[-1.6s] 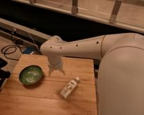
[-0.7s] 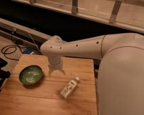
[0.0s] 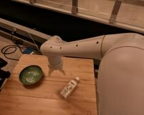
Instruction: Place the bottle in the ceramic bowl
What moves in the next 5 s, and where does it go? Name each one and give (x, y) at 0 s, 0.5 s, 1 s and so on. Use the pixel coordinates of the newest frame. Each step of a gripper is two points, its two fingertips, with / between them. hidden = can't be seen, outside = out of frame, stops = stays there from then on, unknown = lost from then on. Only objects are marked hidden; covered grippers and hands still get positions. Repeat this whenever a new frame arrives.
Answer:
robot's right gripper: (51, 76)/(65, 74) (51, 76)/(65, 74) (51, 75)/(65, 74) (55, 75)/(67, 75) (59, 76)/(71, 77) (60, 76)/(72, 77) (63, 75)/(75, 77) (70, 76)/(81, 79) (71, 77)/(82, 81) (69, 79)/(80, 81) (69, 81)/(80, 83)

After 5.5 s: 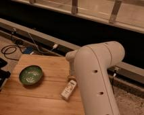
plastic bottle with white label: (70, 89) (71, 90) (70, 87) (68, 81) (68, 80) (65, 78) (52, 73) (43, 71) (42, 71) (35, 67) (28, 65)
robot's right gripper: (72, 82)/(79, 84) (75, 83)/(76, 83) (75, 78)/(75, 78) (70, 69)/(71, 69) (70, 69)/(71, 69) (67, 66)/(68, 66) (52, 62)/(53, 62) (41, 61)/(42, 61) (41, 61)/(42, 61) (33, 59)/(34, 58) (22, 56)/(23, 56)

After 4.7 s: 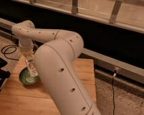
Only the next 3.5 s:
plastic bottle with white label: (31, 66) (25, 64) (32, 68) (35, 71) (34, 71) (34, 71) (34, 71) (35, 72)
robot's right gripper: (28, 57)/(29, 57) (22, 56)/(23, 56) (29, 61)/(30, 61) (31, 65)/(32, 64) (28, 65)/(31, 64) (24, 66)/(35, 63) (22, 66)/(36, 63) (21, 67)/(35, 63)

